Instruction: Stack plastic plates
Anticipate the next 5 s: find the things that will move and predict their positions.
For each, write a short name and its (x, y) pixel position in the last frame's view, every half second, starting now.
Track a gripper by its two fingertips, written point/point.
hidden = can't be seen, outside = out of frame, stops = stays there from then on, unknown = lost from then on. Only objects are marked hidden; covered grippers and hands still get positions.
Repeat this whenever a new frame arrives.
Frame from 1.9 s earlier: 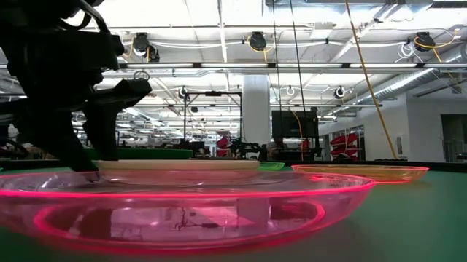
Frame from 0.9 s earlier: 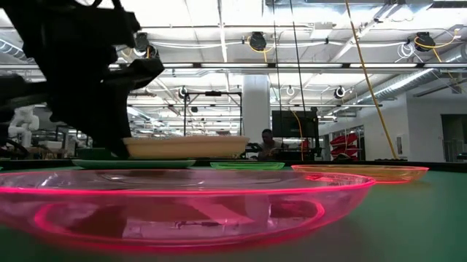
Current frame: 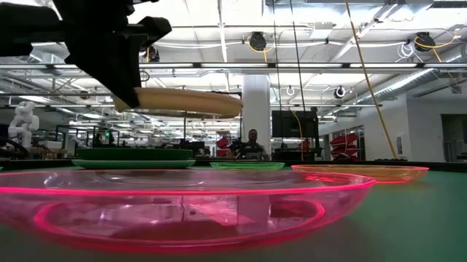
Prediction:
beige plastic plate: (178, 103) (170, 70) (158, 74) (141, 90) (138, 109) (138, 123) (141, 125) (142, 130) (136, 143) hidden hidden
robot's left gripper: (140, 105)/(138, 106) (141, 65)/(140, 65) (135, 66)/(134, 66) (122, 84)/(121, 84) (129, 107)/(128, 107) (133, 119)/(132, 119) (138, 117)/(138, 117) (146, 122)/(146, 122) (139, 141)/(139, 142) (142, 139)/(143, 140) (150, 122)/(151, 123)

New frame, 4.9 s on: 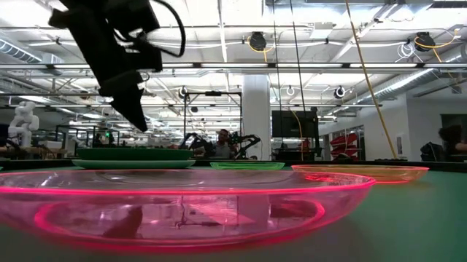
translucent orange plate: (360, 173) (360, 173) (360, 173) (360, 173) (360, 173) (360, 173) (360, 173) (360, 173) (359, 174) (351, 146) (342, 111)
robot's left gripper: (145, 128)/(146, 130) (161, 115)/(160, 116) (155, 114)/(153, 114) (156, 104)/(153, 103) (156, 99)/(152, 96) (151, 97)/(146, 93) (154, 92)/(149, 88) stops
robot's right gripper: outside outside/(411, 3) (414, 84)/(396, 80) (410, 80)/(387, 78) (461, 113)/(423, 103) (417, 145)/(394, 131) (429, 151)/(401, 136) (426, 182)/(403, 163) (406, 188)/(392, 176) (405, 186)/(404, 185) (383, 125)/(383, 125)

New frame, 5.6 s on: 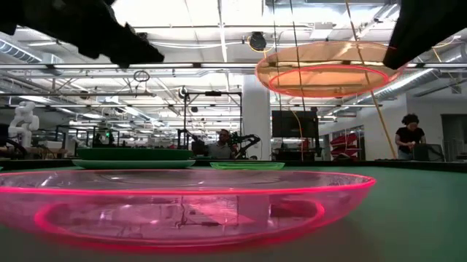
translucent orange plate: (331, 69) (326, 66) (319, 57) (320, 62) (319, 65) (315, 65) (318, 67) (321, 69) (321, 69) (321, 69) (315, 65)
robot's left gripper: (162, 55)/(155, 49) (168, 2)/outside (209, 9)/(185, 11) (248, 38)/(233, 51) (249, 49)/(241, 57) (251, 43)/(243, 53) (252, 42)/(234, 61) (248, 46)/(231, 60) (252, 52)/(236, 67) (255, 69)/(247, 77) (252, 69)/(252, 69)
robot's right gripper: (389, 69)/(389, 69) (384, 65)/(384, 65) (374, 57)/(374, 57) (385, 61)/(385, 61) (379, 58)/(379, 58) (374, 59)/(374, 59) (383, 63)/(383, 63) (383, 63)/(383, 63) (383, 63)/(383, 63) (383, 62)/(383, 62) (372, 58)/(366, 56)

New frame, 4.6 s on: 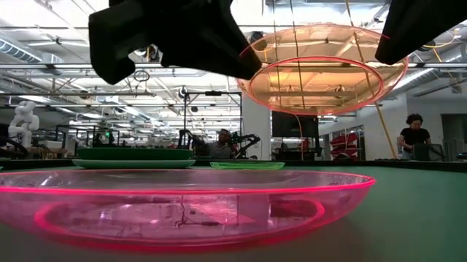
translucent orange plate: (321, 69) (315, 64) (313, 64) (306, 79) (267, 111) (221, 99) (193, 119) (181, 120) (173, 120) (168, 122) (161, 127)
robot's left gripper: (256, 67)/(250, 74) (252, 69)/(252, 69) (253, 69)/(252, 70) (254, 77)/(254, 77) (232, 103)/(232, 103) (194, 82)/(194, 82) (180, 112)/(180, 112) (170, 112)/(170, 113) (169, 112)/(169, 112) (163, 115)/(163, 115) (150, 125)/(150, 125)
robot's right gripper: (383, 62)/(383, 62) (373, 60)/(362, 56) (375, 14)/(334, 19) outside outside outside outside outside outside stops

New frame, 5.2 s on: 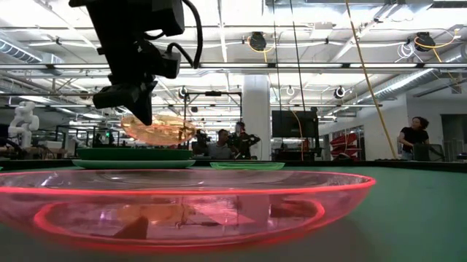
translucent orange plate: (158, 130) (140, 135) (131, 143) hidden hidden hidden hidden hidden hidden hidden hidden
robot's left gripper: (149, 125)/(149, 125) (134, 132)/(134, 132) (130, 137)/(130, 141) (134, 126)/(135, 134) (146, 94)/(146, 101) (179, 77)/(176, 80) (189, 99)/(185, 106) (202, 102)/(198, 107) (205, 99)/(201, 104) (203, 102)/(198, 107) (181, 101)/(169, 104)
robot's right gripper: outside outside outside outside outside (343, 59)/(343, 59) (334, 97)/(334, 96) (328, 139)/(328, 139) (302, 133)/(302, 133) (286, 136)/(286, 135) (276, 148)/(277, 139)

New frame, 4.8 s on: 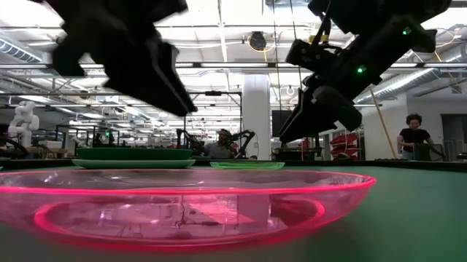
translucent green plate: (247, 166) (247, 166) (247, 166) (256, 148) (265, 130) (274, 111) (281, 119) stops
robot's left gripper: (194, 109)/(186, 113) (158, 101)/(138, 105) (166, 101)/(148, 104) (164, 102)/(147, 105) (181, 97)/(171, 104) (203, 57)/(195, 70) (217, 39)/(207, 58) (230, 56)/(216, 74) (238, 77)/(231, 85) (240, 93)/(234, 101) (247, 103)/(242, 114)
robot's right gripper: (281, 140)/(282, 135) (270, 171)/(269, 157) (270, 171)/(269, 163) (268, 170)/(268, 170) (268, 134)/(268, 134) (291, 97)/(291, 97) (305, 95)/(305, 95) (309, 96)/(309, 96) stops

